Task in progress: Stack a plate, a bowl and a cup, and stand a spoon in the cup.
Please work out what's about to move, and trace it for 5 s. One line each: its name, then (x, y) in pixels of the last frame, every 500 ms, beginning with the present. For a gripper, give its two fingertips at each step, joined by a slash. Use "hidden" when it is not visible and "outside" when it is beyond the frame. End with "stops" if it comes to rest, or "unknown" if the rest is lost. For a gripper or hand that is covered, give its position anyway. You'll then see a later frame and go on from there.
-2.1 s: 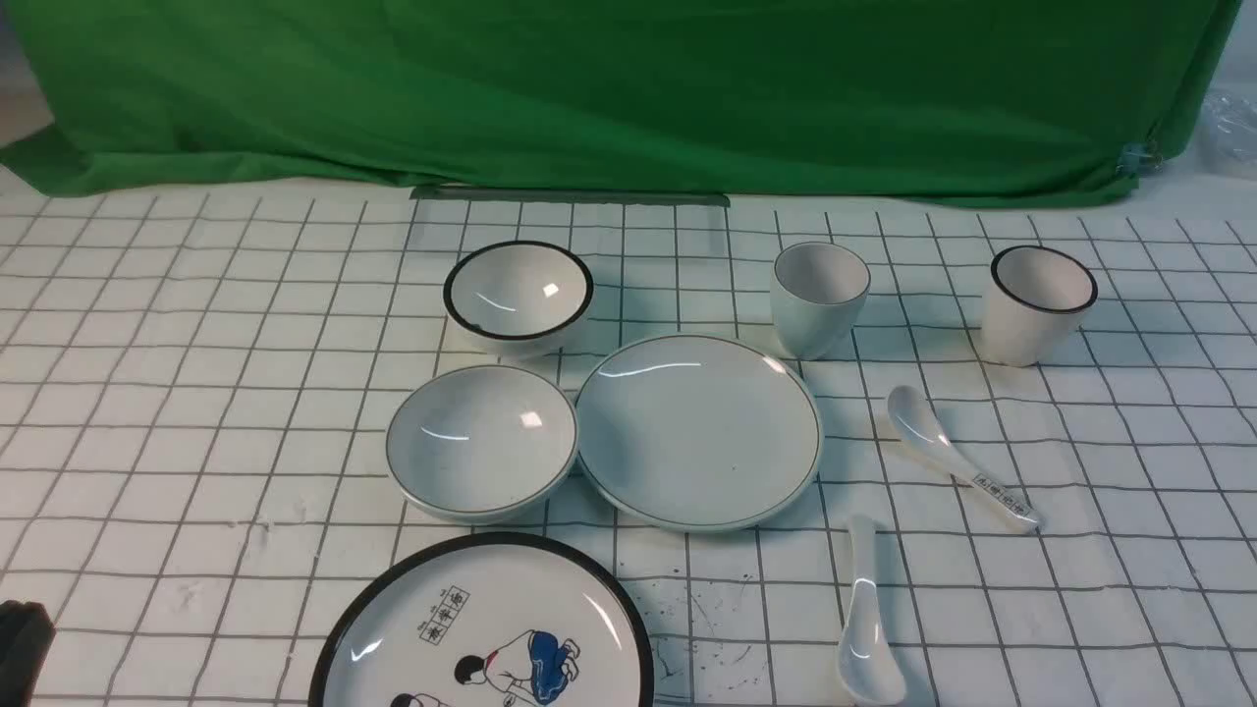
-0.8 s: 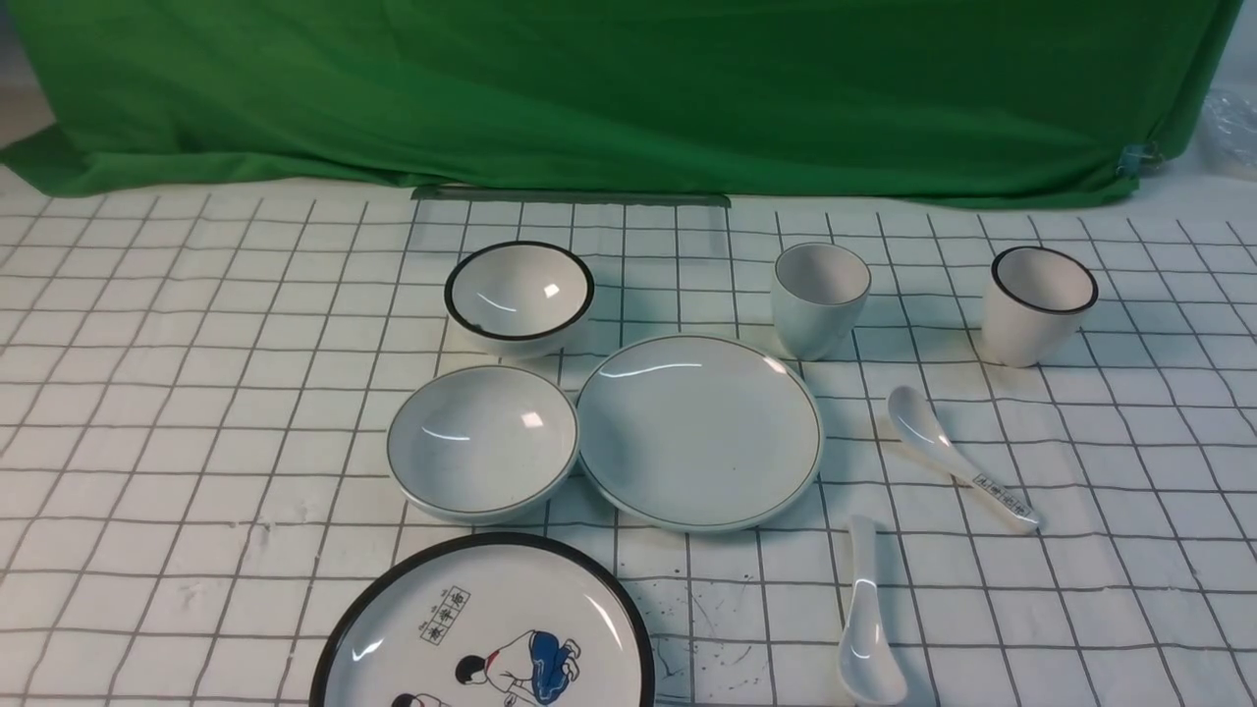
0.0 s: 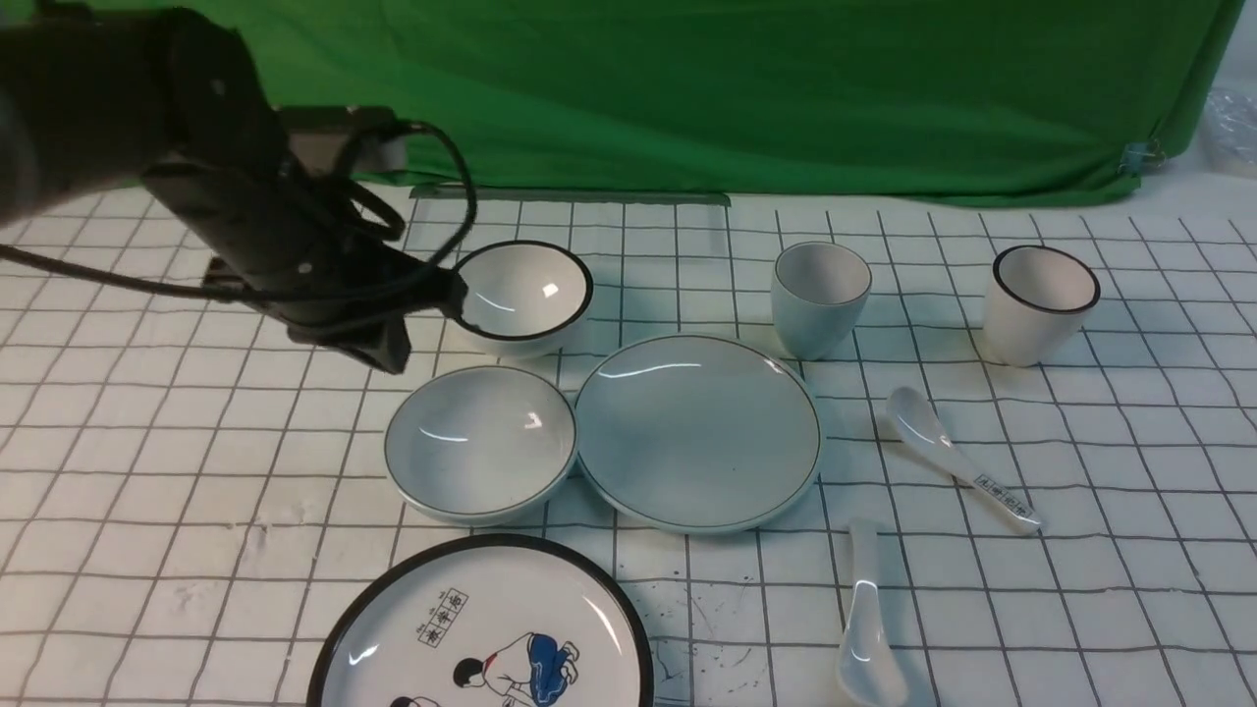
pale bowl with thin rim: (481, 444) (481, 444) (485, 444) (631, 386) (694, 372) (702, 385) stops
pale cup with thin rim: (819, 300) (819, 300) (819, 300) (819, 300) (819, 300) (819, 300) (820, 295) (812, 276) (761, 300) (726, 356) (715, 368)
robot's left gripper: (402, 356)/(407, 357) (376, 431)/(450, 436) (411, 436)/(417, 437) (532, 363)/(538, 362) (649, 389)/(653, 389) (636, 406)/(664, 403) (599, 314)/(616, 315) (514, 199)/(514, 199) (420, 347)/(421, 347) (406, 356)/(407, 356) (406, 334)/(407, 334)
robot's right gripper: outside outside (1218, 477)/(1232, 472) (1190, 449)/(1206, 445) (1164, 343)/(1180, 340) (975, 224)/(1003, 225) (835, 260)/(888, 263) (879, 254)/(889, 253) (763, 308)/(773, 304) (732, 363)/(782, 345) (935, 290)/(1004, 271)

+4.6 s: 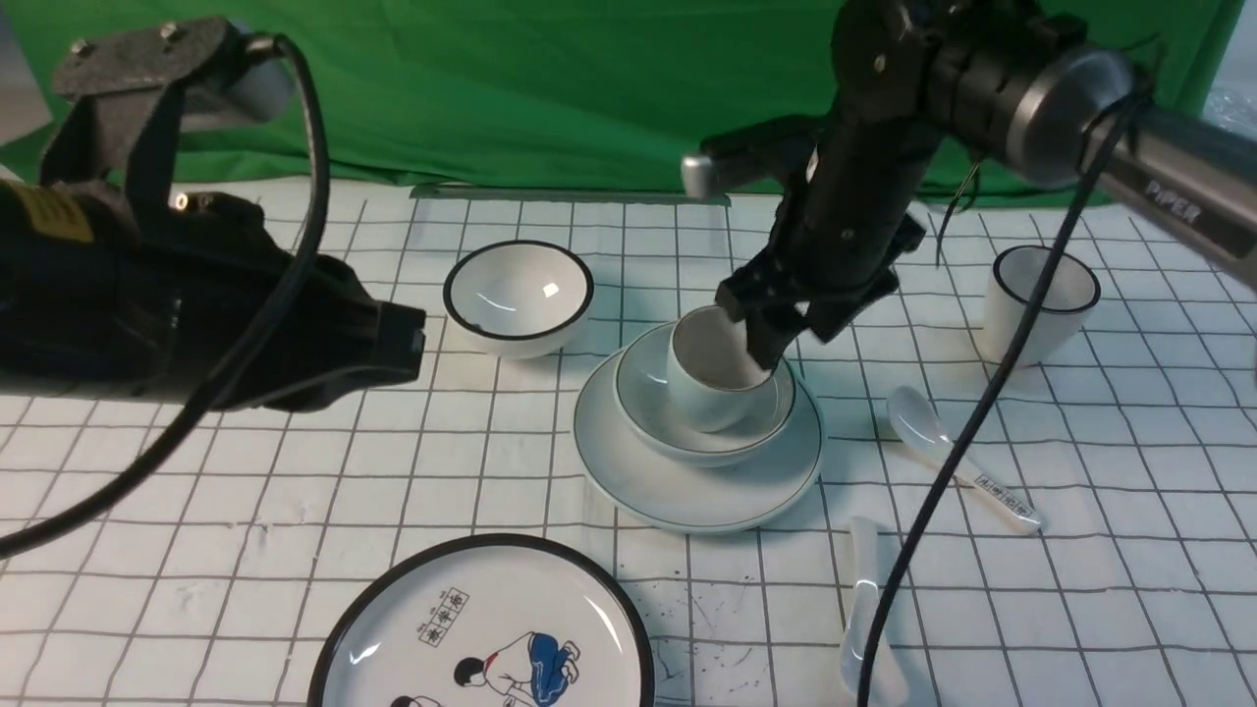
plain white ceramic spoon: (868, 617) (873, 620) (878, 623) (785, 403) (707, 238) (690, 289) (680, 320) stops
robot's left gripper: (407, 346)/(408, 346) (406, 334)/(407, 334) (403, 356)/(403, 356) (397, 330)/(397, 330) (393, 328)/(394, 328) (391, 328)/(391, 328) (342, 337)/(342, 337) (175, 495)/(176, 495) (151, 499)/(151, 499) (61, 506)/(61, 506) outside
robot's right gripper: (765, 345)/(821, 322) (927, 373)/(1001, 353) (848, 568)/(909, 552) (795, 202)/(806, 200) (691, 162)/(701, 160) (697, 233)/(742, 217) outside outside outside stops

